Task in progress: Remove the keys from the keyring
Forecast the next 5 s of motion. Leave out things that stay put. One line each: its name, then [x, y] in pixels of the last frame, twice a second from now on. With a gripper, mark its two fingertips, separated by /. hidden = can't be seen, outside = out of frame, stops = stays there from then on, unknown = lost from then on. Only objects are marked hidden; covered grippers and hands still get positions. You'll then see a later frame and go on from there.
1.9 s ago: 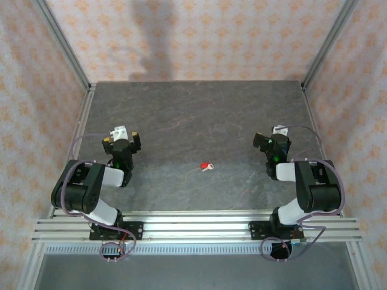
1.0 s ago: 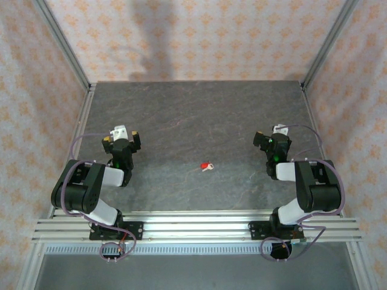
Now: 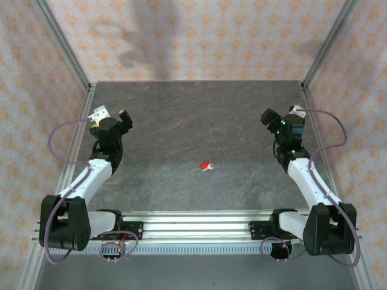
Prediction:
keyring with silver key and red tag: [207, 166] [207, 166] [207, 166] [207, 166] [207, 166] [206, 164] [202, 152] [198, 144] [195, 146] [195, 143] [191, 141]
robot's left gripper: [100, 123]/[121, 113] [148, 149]/[160, 144] [158, 163]/[169, 160] [159, 165]/[170, 161] [158, 166]/[169, 162] [157, 163]/[169, 159] [175, 137]/[181, 138] [185, 136]/[189, 139] [191, 137]/[194, 140] stops
robot's right gripper: [269, 111]/[284, 120] [232, 143]/[239, 145] [212, 161]/[219, 161] [208, 163]/[214, 163] [209, 164]/[212, 163] [212, 160]/[212, 160] [204, 144]/[204, 144] [200, 142]/[200, 142] [197, 143]/[198, 143] [197, 141]/[197, 141] [196, 140]/[198, 139]

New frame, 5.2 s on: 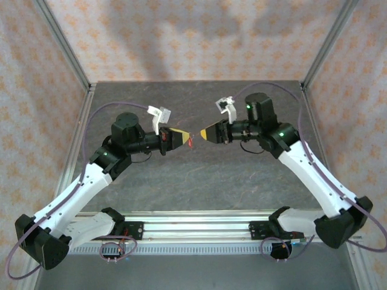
keyring with silver key and red tag: [190, 140] [188, 136] [189, 135] [190, 134] [190, 134] [189, 134] [191, 132] [195, 129] [196, 127] stops
robot's left gripper: [189, 135]/[189, 135] [185, 130]/[185, 130] [188, 131]/[188, 131] [188, 129]/[189, 129] [188, 128]/[188, 128] [188, 129]/[188, 129] [188, 127]/[188, 127] [194, 126]/[194, 126] [195, 124]/[195, 124] [195, 121]/[195, 121] [195, 120]/[195, 120]
robot's right gripper: [202, 133]/[206, 131] [204, 128]/[209, 127] [194, 127]/[198, 126] [191, 129]/[194, 128] [193, 129]/[193, 129] [193, 129]/[194, 129] [194, 134]/[201, 130] [191, 137]/[196, 131] [192, 136]/[194, 132] stops

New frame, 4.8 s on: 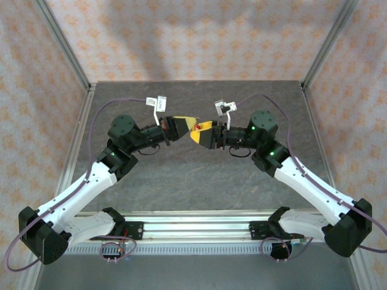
robot's right gripper: [191, 134]/[193, 129] [193, 133]/[194, 130] [194, 133]/[194, 131] [195, 130]/[195, 129] [193, 130]/[195, 125] [193, 127]/[193, 124] [195, 126]/[195, 124] [197, 128]/[197, 126] [198, 126]/[198, 126] [200, 127]/[200, 127] [202, 128]/[203, 128]

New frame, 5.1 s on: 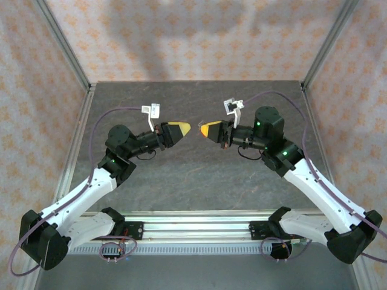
keyring with silver key and red tag: [201, 129] [200, 127] [196, 129] [196, 130] [195, 131] [194, 130] [193, 128] [193, 126] [194, 125] [195, 124] [200, 128]
robot's left gripper: [189, 124]/[189, 126] [183, 134]/[187, 139] [180, 131]/[190, 143] [190, 127]/[201, 141] [194, 123]/[202, 133] [193, 121]/[200, 129] [195, 121]/[200, 126] [196, 120]/[198, 123] [195, 119]/[198, 122] [197, 120]/[198, 121] [201, 126]/[202, 126]

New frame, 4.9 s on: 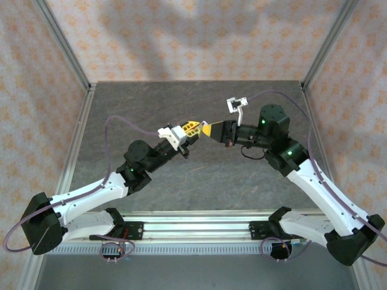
keyring with silver key and red tag: [199, 127] [203, 134] [204, 137] [204, 139] [204, 141] [203, 141] [201, 141] [197, 140] [196, 142] stops
robot's left gripper: [200, 124]/[200, 124] [204, 131]/[204, 132] [205, 134]/[206, 134] [206, 137]/[206, 137] [205, 137]/[205, 137] [204, 138]/[204, 138] [204, 138]/[204, 138] [200, 137]/[200, 137] [199, 138]/[199, 139] [197, 137]/[197, 138] [197, 141]/[197, 141]
robot's right gripper: [204, 128]/[204, 128] [211, 135]/[211, 135] [212, 139]/[212, 138] [212, 143]/[212, 143] [209, 145]/[209, 145] [208, 146]/[208, 146] [206, 146]/[206, 146] [200, 145]/[200, 145] [196, 147]/[196, 147] [192, 145]/[192, 144] [192, 148]/[192, 148]

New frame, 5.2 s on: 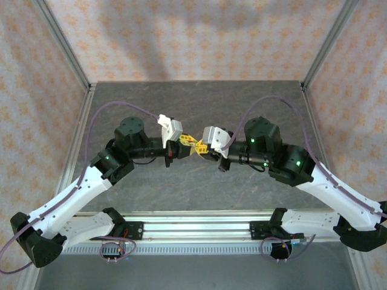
keyring with silver key and red tag: [193, 144] [189, 146] [185, 149] [181, 152] [179, 148] stops
robot's left gripper: [198, 143]/[198, 143] [198, 147]/[198, 147] [193, 152]/[193, 152] [188, 152]/[188, 152] [187, 142]/[187, 142] [183, 137]/[186, 143] [176, 132]/[183, 143] [179, 135]/[188, 148] [176, 131]/[187, 143] [178, 133]/[185, 140] [178, 135]/[185, 143]
robot's right gripper: [195, 150]/[195, 150] [192, 154]/[192, 154] [187, 156]/[187, 156] [182, 155]/[182, 154] [179, 144]/[179, 144] [180, 146]/[180, 146] [181, 147]/[181, 147] [181, 144]/[181, 144] [182, 145]/[182, 145] [182, 145]/[182, 145] [184, 143]/[184, 142]

